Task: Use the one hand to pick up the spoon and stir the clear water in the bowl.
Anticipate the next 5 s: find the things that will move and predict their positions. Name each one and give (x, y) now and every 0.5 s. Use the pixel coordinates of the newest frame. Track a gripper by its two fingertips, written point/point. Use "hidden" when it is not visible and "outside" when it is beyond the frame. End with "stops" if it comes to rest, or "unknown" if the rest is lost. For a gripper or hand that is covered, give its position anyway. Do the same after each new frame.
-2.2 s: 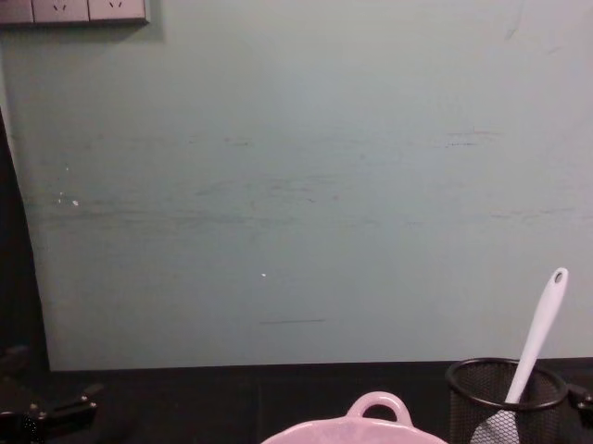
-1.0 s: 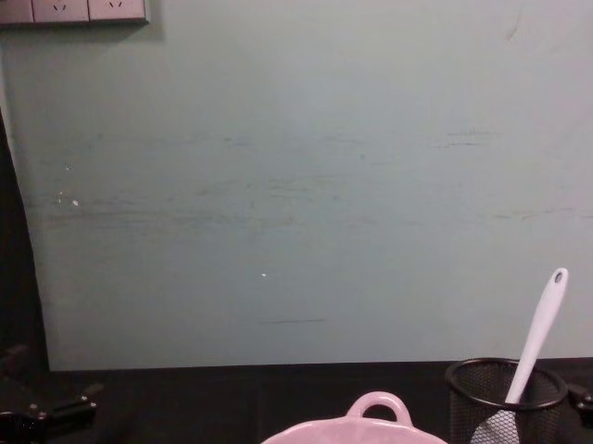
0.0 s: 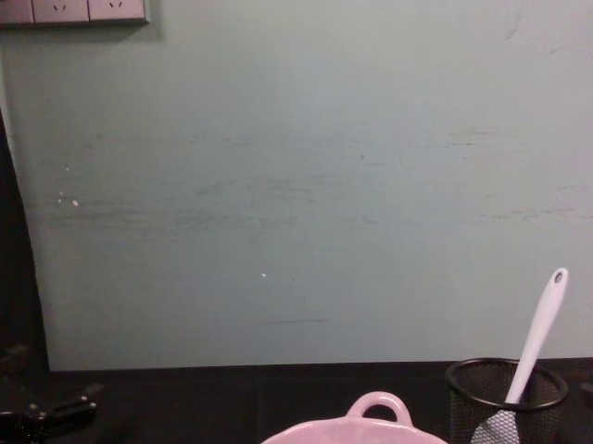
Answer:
white silicone spatula: (515, 388) (515, 388) (515, 388) (515, 388) (515, 388) (515, 388) (514, 385) (520, 353) (519, 304) (519, 260) (519, 244)
robot's right gripper: outside outside (579, 327)/outside (532, 301)/(581, 330) (519, 275)/(551, 316) (515, 278)/(541, 309) (526, 285)/(538, 297) (537, 259)/(543, 262) (522, 202)/(528, 203) (512, 158)/(518, 158) (512, 150)/(518, 150)

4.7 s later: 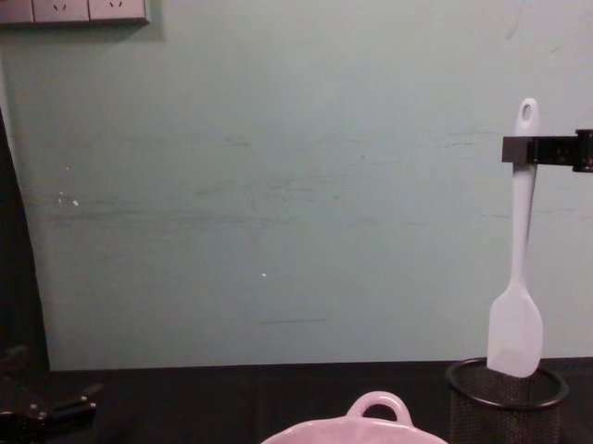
white silicone spatula: (519, 243) (519, 245) (497, 253) (441, 272) (382, 299) (341, 357) (310, 390) (336, 380) (347, 380) (321, 398) (308, 401)
robot's right gripper: (511, 149)/(517, 149) (512, 151)/(518, 150) (512, 152)/(518, 151) (464, 159)/(470, 158) (361, 201)/(368, 199) (327, 259)/(334, 256) (285, 299)/(293, 294) (313, 285)/(321, 282) (365, 284)/(372, 280) (315, 307)/(322, 302) (277, 301)/(285, 297)

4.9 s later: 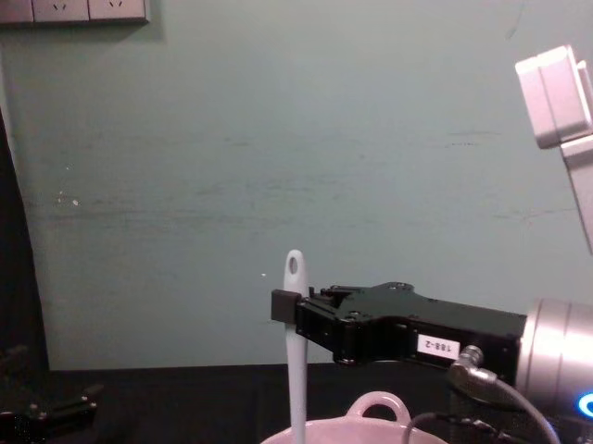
white silicone spatula: (298, 406) (349, 379) (375, 381) (342, 401) (330, 402) (354, 393) (377, 384) (336, 405) (300, 397) (312, 399) (334, 405)
robot's right gripper: (279, 302)/(287, 297) (325, 288)/(333, 285) (366, 282)/(373, 279) (316, 301)/(324, 296) (279, 291)/(287, 287) (336, 275)/(344, 272) (366, 278)/(374, 275) (310, 305)/(318, 300) (271, 293)/(280, 288) (336, 284)/(344, 281) (379, 279)/(387, 276)

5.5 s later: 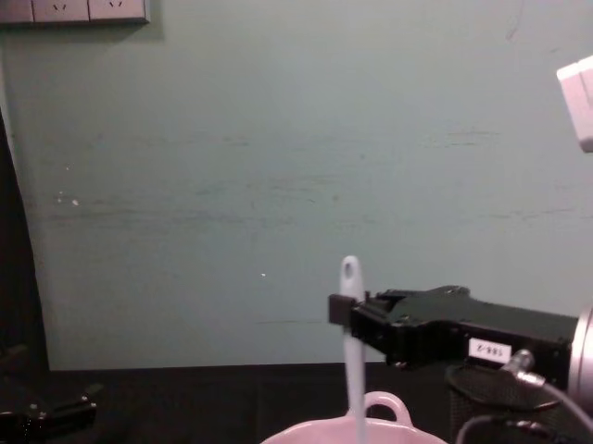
white silicone spatula: (357, 412) (344, 401) (331, 389) (367, 389) (362, 400) (315, 412) (328, 397) (383, 388) (353, 410) (311, 407) (332, 390)
robot's right gripper: (335, 307)/(343, 303) (283, 305)/(292, 301) (318, 292)/(326, 290) (378, 277)/(386, 275) (346, 298)/(354, 294) (287, 305)/(296, 301) (314, 296)/(322, 293) (376, 287)/(384, 283) (339, 305)/(347, 300) (281, 307)/(290, 303) (310, 291)/(318, 288)

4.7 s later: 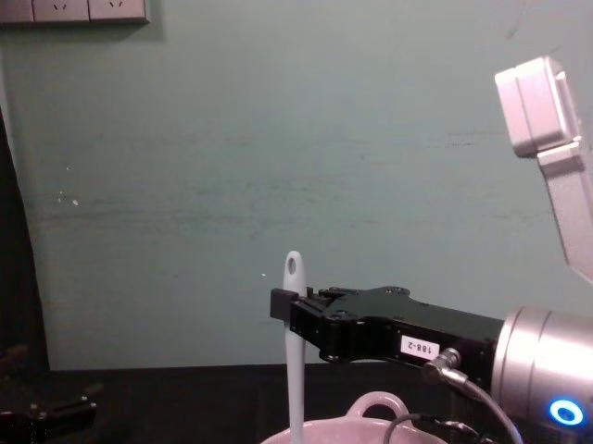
white silicone spatula: (296, 402) (357, 381) (391, 390) (333, 405) (306, 383) (327, 303) (359, 268) (384, 273) (430, 238) (480, 230) (492, 272)
robot's right gripper: (278, 301)/(287, 297) (342, 286)/(350, 283) (374, 292)/(382, 288) (305, 312)/(314, 308) (273, 293)/(283, 290) (305, 204)/(314, 201) (354, 162)/(363, 160) (365, 177)/(372, 175) (410, 143)/(417, 141) (467, 132)/(474, 131) (479, 200)/(485, 198)

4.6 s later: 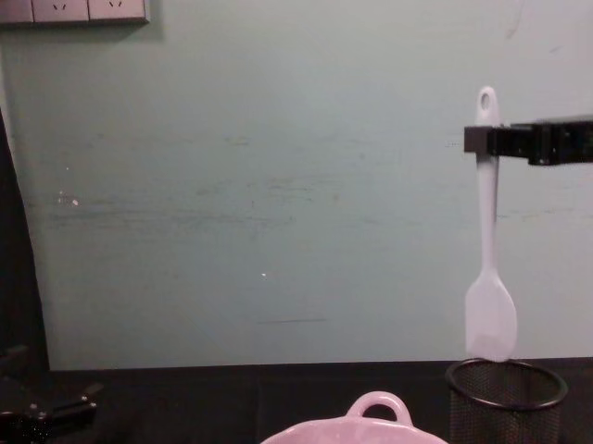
white silicone spatula: (489, 230) (493, 282) (496, 334) (500, 351) (502, 361) (506, 368) (513, 377) (521, 384) stops
robot's right gripper: (473, 139)/(479, 138) (476, 213)/(483, 211) (485, 249)/(492, 248) (492, 258)/(499, 258) (497, 273)/(503, 274) (505, 273)/(512, 274) (499, 285)/(526, 292) (507, 293)/(555, 306) (541, 302)/(591, 311) outside outside

